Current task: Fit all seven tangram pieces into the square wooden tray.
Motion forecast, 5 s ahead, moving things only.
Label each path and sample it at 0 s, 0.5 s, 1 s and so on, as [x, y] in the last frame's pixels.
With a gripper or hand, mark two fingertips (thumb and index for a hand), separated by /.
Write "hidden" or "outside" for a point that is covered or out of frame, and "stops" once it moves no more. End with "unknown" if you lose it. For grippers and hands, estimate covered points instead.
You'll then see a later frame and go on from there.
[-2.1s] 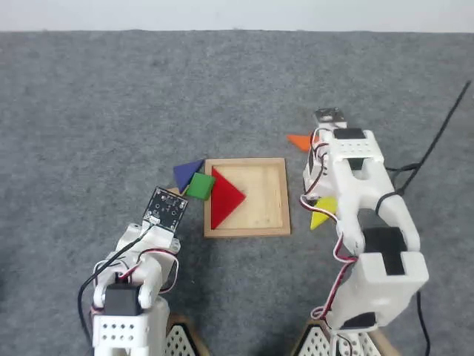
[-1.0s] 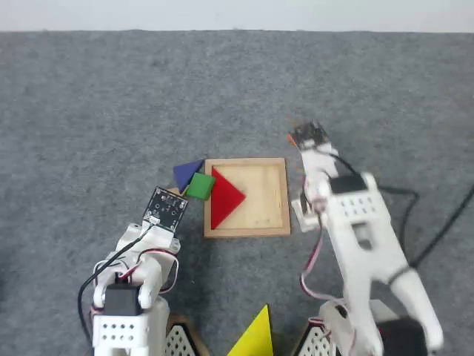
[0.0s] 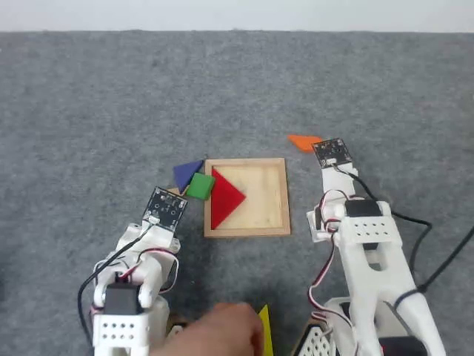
yellow large triangle: [256, 342] [307, 247] [312, 246] [312, 246] [317, 244] [328, 252] [332, 256] [336, 251] [340, 243] [343, 236] [341, 231]
right gripper: [332, 225]/[340, 222] [332, 225]/[340, 222] [326, 226]/[335, 224] [312, 236]/[329, 231] [311, 231]/[335, 227] [324, 225]/[352, 223] [317, 245]/[342, 235] [318, 241]/[345, 233] [324, 230]/[353, 226] [328, 220]/[358, 220] [325, 219]/[356, 220]
human hand: [256, 352]/[261, 326] [267, 315]/[305, 287] [188, 311]/[208, 283] outside outside outside outside outside outside outside outside

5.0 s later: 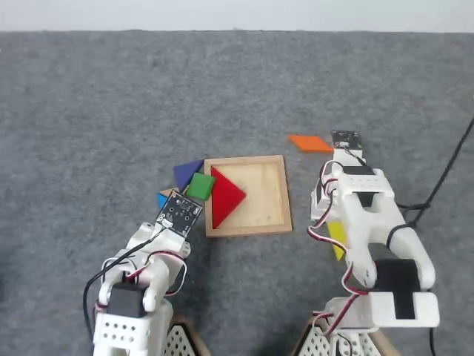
yellow large triangle: [341, 231] [340, 228] [338, 222] [332, 207] stops
right gripper: [325, 219]/[356, 220] [323, 217]/[354, 221] [321, 212]/[352, 214] [309, 187]/[341, 181] [310, 195]/[341, 197] [314, 194]/[344, 202] [312, 200]/[343, 202] [312, 201]/[343, 203] [312, 200]/[343, 203] [311, 199]/[342, 200] [306, 196]/[340, 195]

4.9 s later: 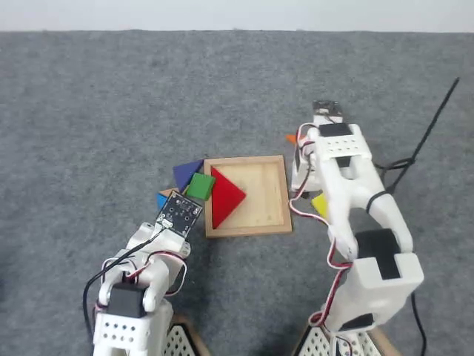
yellow large triangle: [330, 205] [330, 205] [330, 205] [330, 205] [330, 205] [329, 204] [328, 205] hidden hidden [301, 163] [302, 162]
right gripper: [307, 196]/[340, 195] [306, 197]/[339, 195] [309, 199]/[341, 199] [311, 201]/[342, 203] [311, 200]/[342, 204] [311, 198]/[340, 204] [311, 196]/[338, 203] [295, 190]/[323, 188] [278, 184]/[308, 172] [265, 184]/[299, 165] [322, 156]/[354, 159]

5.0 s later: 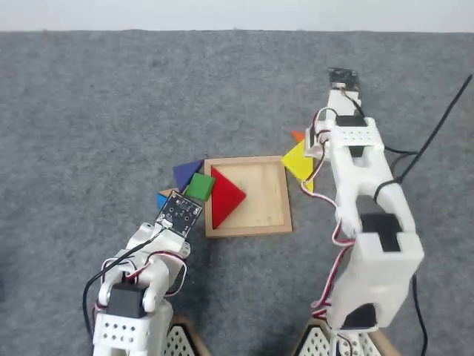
yellow large triangle: [302, 162] [300, 163] [277, 176] [253, 189] [241, 191] [237, 186] [233, 181] [230, 179] [232, 179] [253, 181] [253, 182]
square wooden tray: [247, 196] [247, 196] [240, 200] [234, 204] [231, 205] [232, 202] [232, 199] [232, 199] [236, 199] [254, 202] [254, 204]
red large triangle: [224, 197] [224, 197] [218, 204] [212, 210] [210, 212] [211, 210] [212, 209] [213, 208] [216, 207] [231, 204] [231, 204]
green square: [201, 186] [201, 186] [192, 193] [184, 200] stops
dark purple triangle: [186, 173] [186, 173] [182, 172] [178, 172] stops
light blue small triangle: [164, 203] [164, 203] [161, 206] [159, 209] stops
right gripper: [322, 156]/[354, 159] [321, 159]/[352, 159] [290, 169]/[320, 166] [260, 180]/[288, 172] [251, 185]/[277, 176] [258, 187]/[282, 178] [264, 189]/[286, 180] [263, 185]/[283, 176] [267, 181]/[284, 174] [294, 190]/[311, 187] [284, 197]/[300, 192]

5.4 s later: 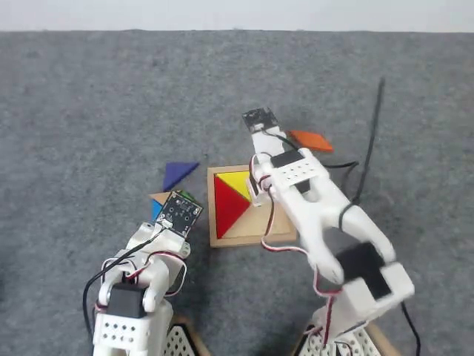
orange parallelogram: [311, 141] hidden hidden [321, 142] [333, 149] [351, 161] [381, 211] [399, 230] [409, 230] hidden hidden
right gripper: [270, 199]/[286, 192] [305, 161]/[323, 154] [306, 149]/[326, 142] [311, 149]/[330, 141] [323, 154]/[344, 147] [338, 162]/[361, 156] [365, 206]/[390, 207] [384, 221]/[408, 225] [390, 220]/[414, 223] [386, 227]/[409, 225] [385, 235]/[409, 230]

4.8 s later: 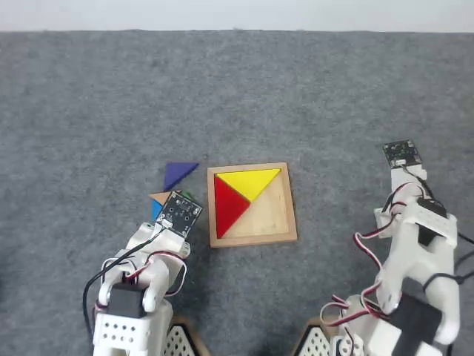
right gripper: [385, 233]/[409, 228] [384, 239]/[408, 233] [386, 235]/[410, 233] [386, 231]/[410, 232] [380, 226]/[405, 227] [379, 228]/[405, 229] [387, 230]/[412, 233] [393, 221]/[417, 227] [385, 219]/[409, 224] [381, 224]/[406, 228] [378, 228]/[404, 230]

